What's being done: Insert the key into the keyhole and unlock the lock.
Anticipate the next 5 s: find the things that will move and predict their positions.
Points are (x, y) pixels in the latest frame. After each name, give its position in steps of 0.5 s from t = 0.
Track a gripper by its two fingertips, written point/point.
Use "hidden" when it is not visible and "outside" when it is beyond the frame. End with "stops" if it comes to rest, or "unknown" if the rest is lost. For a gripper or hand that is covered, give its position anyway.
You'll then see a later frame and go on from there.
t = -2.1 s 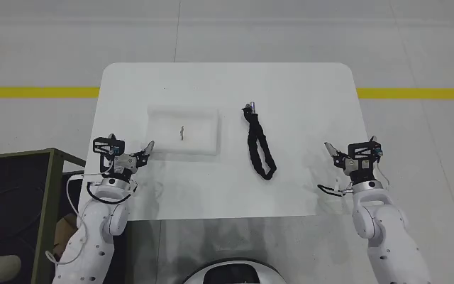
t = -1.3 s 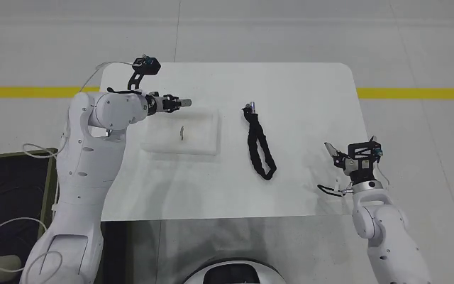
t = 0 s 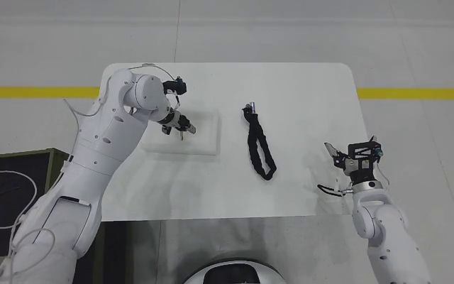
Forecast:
small metal key: (182, 133) (182, 132) (182, 132) (184, 125) (190, 108) (185, 108) stops
black fabric-covered chain lock: (260, 143) (260, 143) (260, 143) (260, 143) (260, 143) (260, 143) (260, 143) (260, 143) (260, 144) (264, 150) (271, 159)
robot's left gripper: (168, 126)/(196, 131) (173, 128)/(189, 131) (178, 129)/(185, 131) (180, 121)/(180, 121) (189, 100)/(189, 100) (179, 103)/(179, 103) stops
robot's right gripper: (326, 143)/(373, 138) (326, 143)/(373, 138) (326, 143)/(373, 138) (326, 143)/(373, 138) (326, 143)/(373, 138) (326, 143)/(373, 138) (255, 149)/(292, 124) (226, 129)/(258, 105) (241, 121)/(262, 108) (254, 127)/(255, 126) (269, 131)/(282, 126)

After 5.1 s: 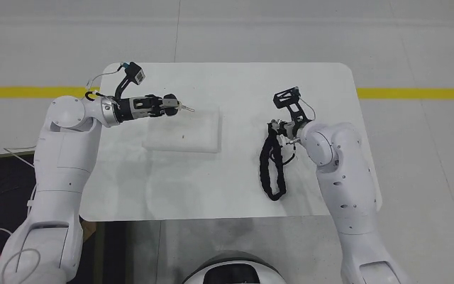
black fabric-covered chain lock: (272, 160) (272, 160) (272, 160) (272, 160) (270, 161) (264, 162) (264, 160) (267, 159) (267, 168) (267, 169) (267, 161)
robot's right gripper: (271, 127)/(294, 119) (276, 118)/(319, 106) (272, 131)/(309, 129) (279, 127)/(299, 127) (264, 135)/(282, 132) (252, 139)/(268, 135) (259, 135)/(260, 135) (264, 133)/(264, 133) (254, 144)/(269, 139) (254, 148)/(265, 145) (261, 131)/(262, 131)

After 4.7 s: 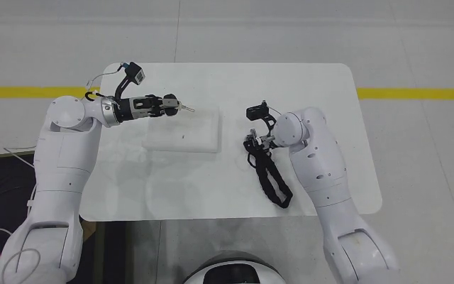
small metal key: (185, 108) (185, 108) (185, 108) (185, 108) (206, 107) (215, 121) (219, 124) (220, 124) stops
black fabric-covered chain lock: (267, 170) (267, 155) (249, 146) (248, 133) (249, 140) (250, 148) (246, 151) (243, 152) stops
white foam block: (182, 129) (182, 129) (182, 129) (173, 121) stops
robot's left gripper: (179, 103)/(179, 103) (179, 103)/(179, 103) (179, 103)/(179, 103) (179, 103)/(179, 103) (197, 103)/(197, 103) (206, 117)/(206, 117) (211, 120)/(211, 120) (213, 120)/(213, 120) (212, 121)/(212, 121) stops
robot's right gripper: (259, 147)/(260, 147) (264, 127)/(265, 127) (254, 121)/(254, 121) (258, 110)/(257, 111) (253, 124)/(253, 124) (250, 134)/(250, 134) (246, 136)/(246, 136) (243, 139)/(243, 139) stops

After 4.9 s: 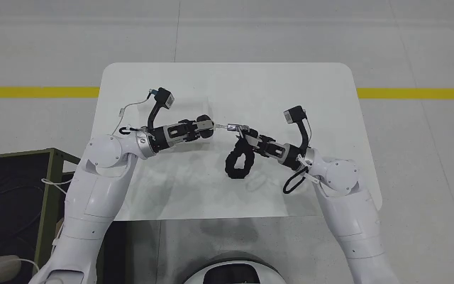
small metal key: (221, 126) (222, 129) (223, 130) (223, 131) (223, 133) (223, 135) (223, 136) (235, 122) (253, 111) (257, 122) (243, 126)
black fabric-covered chain lock: (240, 151) (239, 152) (238, 153) (239, 153) (240, 153) (240, 154) (241, 155) (254, 140) (258, 135) (253, 141) (252, 141)
robot's left gripper: (214, 123)/(214, 123) (216, 125)/(216, 125) (219, 131)/(219, 131) (220, 133)/(220, 133) (221, 134)/(221, 134) (219, 135)/(219, 136) (221, 135)/(221, 135) (216, 125)/(223, 147) (206, 113)/(222, 162) stops
robot's right gripper: (241, 138)/(241, 138) (238, 140)/(239, 139) (238, 140)/(238, 140) (240, 142)/(240, 142) (242, 141)/(242, 141) (241, 141)/(241, 141) (243, 141)/(243, 141) (256, 127)/(257, 127) (259, 123)/(260, 122) (271, 124)/(273, 124) (268, 117)/(303, 115)

